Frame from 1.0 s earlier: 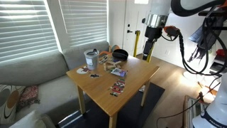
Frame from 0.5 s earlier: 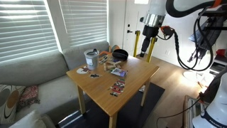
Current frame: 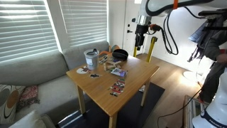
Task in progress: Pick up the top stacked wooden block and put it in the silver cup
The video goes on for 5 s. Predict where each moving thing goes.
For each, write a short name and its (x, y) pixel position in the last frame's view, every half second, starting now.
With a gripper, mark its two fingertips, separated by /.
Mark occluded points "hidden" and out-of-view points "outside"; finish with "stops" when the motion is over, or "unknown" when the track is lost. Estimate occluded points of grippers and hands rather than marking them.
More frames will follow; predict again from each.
light wooden block: (116, 63) (116, 63) (116, 63) (116, 63) (116, 63) (116, 63) (116, 63) (115, 55) (113, 47) (96, 44) (88, 46)
gripper: (136, 47)/(138, 50) (127, 50)/(132, 54) (120, 53)/(126, 58) (119, 57)/(124, 62) (118, 59)/(122, 64) (117, 61)/(121, 65) (118, 63)/(120, 65) (114, 56)/(116, 58) (114, 47)/(115, 48) (98, 44)/(98, 46) (91, 46)/(90, 49)

